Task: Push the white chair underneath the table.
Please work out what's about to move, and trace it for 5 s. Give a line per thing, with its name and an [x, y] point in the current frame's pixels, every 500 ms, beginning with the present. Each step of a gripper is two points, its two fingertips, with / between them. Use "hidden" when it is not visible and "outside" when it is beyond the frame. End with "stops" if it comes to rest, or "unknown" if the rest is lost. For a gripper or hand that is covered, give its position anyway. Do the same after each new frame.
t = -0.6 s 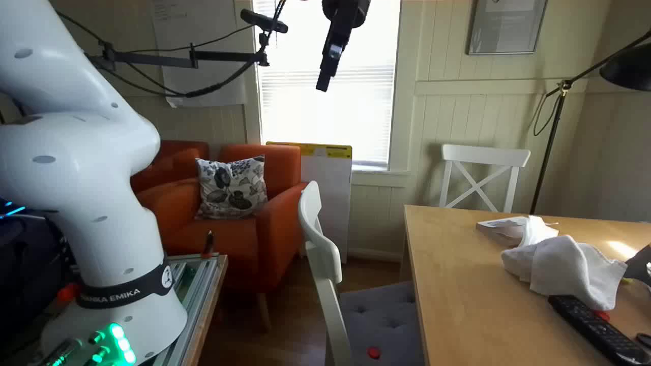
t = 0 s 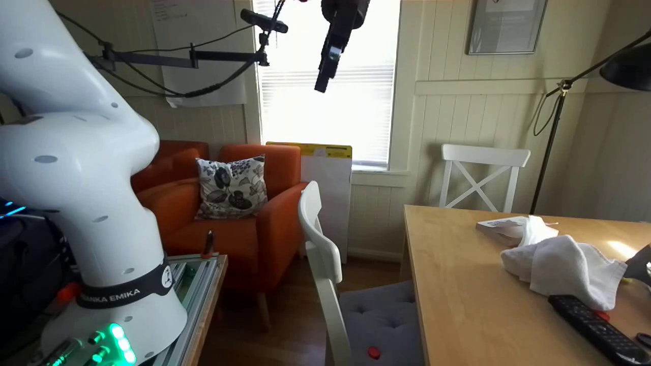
gripper: [329, 76]/[322, 91] [321, 117]/[305, 119] [303, 150]/[288, 139] [296, 156]/[283, 146] [275, 188]/[271, 179] [272, 195]/[271, 193] [267, 200]/[267, 200] [283, 202]/[283, 202] [292, 213]/[292, 213] [295, 214]/[295, 214] [303, 210]/[303, 210]

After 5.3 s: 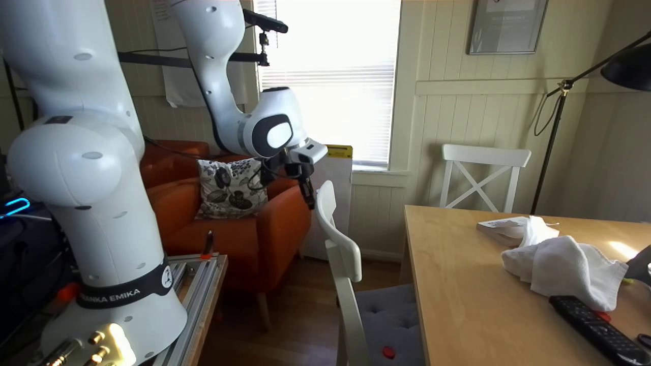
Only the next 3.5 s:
white chair with gray cushion: [371, 309] [386, 311] [404, 312] [423, 312] [429, 309] stops
gripper: [312, 208]/[312, 207] [327, 204]/[327, 204] [346, 204]/[346, 204] [364, 203]/[364, 203] [373, 198]/[373, 198] [364, 201]/[364, 201] [314, 202]/[314, 199] [323, 169]/[320, 163]

